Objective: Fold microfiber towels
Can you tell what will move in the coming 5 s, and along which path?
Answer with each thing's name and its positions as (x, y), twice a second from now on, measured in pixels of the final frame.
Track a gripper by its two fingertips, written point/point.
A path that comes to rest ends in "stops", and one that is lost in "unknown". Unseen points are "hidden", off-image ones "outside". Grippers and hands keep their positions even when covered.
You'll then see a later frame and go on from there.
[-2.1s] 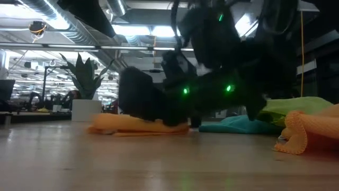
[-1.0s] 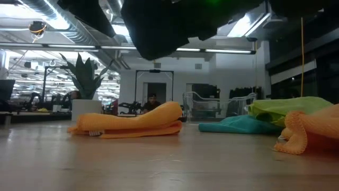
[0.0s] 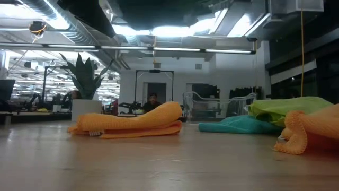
folded orange towel: (127, 123) (127, 123) (127, 123) (127, 123) (127, 124) (127, 124) (127, 123) (128, 122) (129, 120) (154, 109) (184, 96)
robot's left gripper: (113, 35)/(113, 35) (106, 42)/(106, 40) (109, 77)/(107, 75) (113, 92)/(112, 91) (112, 99)/(111, 98) (119, 122)/(119, 123) (118, 127)/(118, 128) (119, 127)/(118, 127) (119, 126)/(119, 126) (111, 80)/(112, 81) (117, 39)/(119, 37)
robot's right gripper: (133, 26)/(139, 25) (175, 99)/(177, 99) (155, 73)/(156, 74) (133, 105)/(135, 94) (132, 140)/(135, 121) (136, 145)/(137, 124) (138, 144)/(138, 125) (136, 147)/(138, 136) (136, 142)/(136, 141) (158, 109)/(158, 109) (213, 57)/(213, 57)

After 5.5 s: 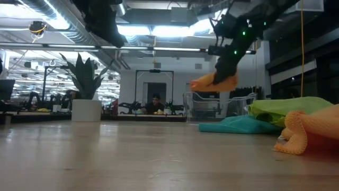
folded orange towel: (214, 83) (214, 99) (215, 110) (215, 113) stops
robot's left gripper: (119, 46)/(122, 45) (120, 54)/(122, 53) (120, 54)/(122, 53) (120, 54)/(122, 54) (120, 53)/(122, 53) (133, 42)/(135, 39) (133, 37)/(135, 33) (130, 45)/(132, 42) stops
robot's right gripper: (211, 84)/(211, 84) (211, 106)/(212, 105) (214, 110)/(215, 107) (208, 91)/(209, 89) (207, 76)/(210, 78) (232, 46)/(235, 57) (246, 69)/(247, 77) (243, 86)/(246, 92) (251, 118)/(253, 118) (251, 111)/(249, 107) (256, 128)/(252, 120)

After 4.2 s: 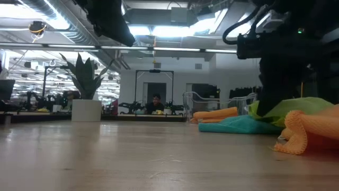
lime green towel: (291, 112) (291, 114) (291, 116) (291, 115) (275, 97) (248, 83) (221, 79) (202, 75) (192, 75) stops
crumpled orange towel: (312, 131) (312, 131) (312, 131) (312, 131) (309, 129) (305, 128) (303, 127) stops
robot's left gripper: (131, 44)/(132, 41) (131, 44)/(132, 41) (131, 44)/(133, 41) (131, 44)/(133, 41) (131, 44)/(133, 41) (131, 44)/(132, 41) (153, 10)/(151, 4) outside outside (186, 18)/(188, 7) (161, 86)/(160, 83)
robot's right gripper: (255, 116)/(255, 115) (253, 115)/(250, 110) (256, 128)/(252, 120) (261, 119)/(259, 114) (233, 83)/(233, 82) outside outside outside outside stops

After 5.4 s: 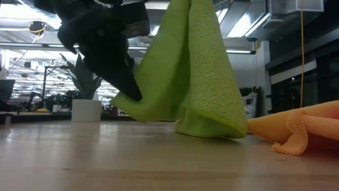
lime green towel: (190, 76) (185, 75) (161, 68) (138, 59) (148, 53) (114, 90) (109, 103) (109, 111) (105, 121) (103, 128) (103, 128)
robot's left gripper: (141, 99)/(139, 98) (135, 102)/(134, 101) (96, 50)/(96, 50) outside outside (27, 20)/(27, 20) (56, 65)/(56, 65) (53, 82)/(53, 82) (21, 105)/(21, 105) outside (42, 92)/(32, 92)
robot's right gripper: outside outside outside outside outside (173, 28)/(173, 28) (170, 74)/(170, 74) (170, 81)/(170, 81) (188, 115)/(187, 114) (214, 115)/(209, 114) (223, 101)/(218, 101)

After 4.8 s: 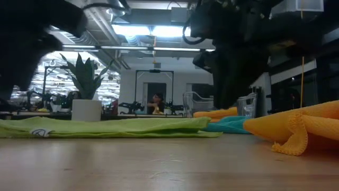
lime green towel: (103, 128) (103, 128) (103, 128) (103, 128) (103, 128) (102, 129) (101, 129) (101, 129) (101, 129) (101, 129) (85, 131)
robot's left gripper: (26, 90)/(13, 90) (74, 93)/(65, 92) (91, 93)/(84, 93) (110, 91)/(100, 90) (77, 105)/(64, 105) (56, 132)/(42, 131) (58, 132)/(44, 131) (63, 129)/(50, 128) (81, 86)/(71, 83) (59, 119)/(47, 118) (63, 129)/(50, 122)
robot's right gripper: (219, 109)/(213, 108) (206, 113)/(203, 112) (266, 132)/(264, 131) (206, 102)/(205, 102) (176, 115)/(176, 115) (187, 119)/(187, 118) (169, 126)/(169, 126) (175, 111)/(175, 110) (173, 94)/(174, 96) (160, 124)/(164, 124) (141, 130)/(143, 128)

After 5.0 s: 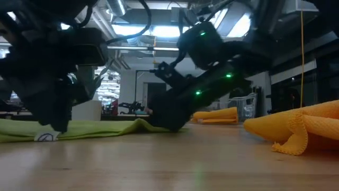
lime green towel: (85, 131) (76, 132) (69, 133) (70, 133) (78, 135) (86, 136) (92, 137) stops
robot's left gripper: (63, 129)/(50, 122) (114, 110)/(103, 100) (74, 38)/(59, 21) (109, 26)/(104, 20) (107, 30)/(102, 23) (100, 24)/(94, 16) (96, 22)/(89, 12) (96, 22)/(89, 12) (92, 12)/outside (75, 46)/(59, 31) outside
robot's right gripper: (141, 130)/(143, 128) (127, 107)/(128, 106) (114, 94)/(118, 95) (75, 128)/(75, 128) (65, 148)/(65, 148) (106, 92)/(106, 92) (203, 81)/(203, 81) (242, 84)/(241, 85) (205, 55)/(204, 56) (191, 15)/(183, 25) outside/(173, 6)

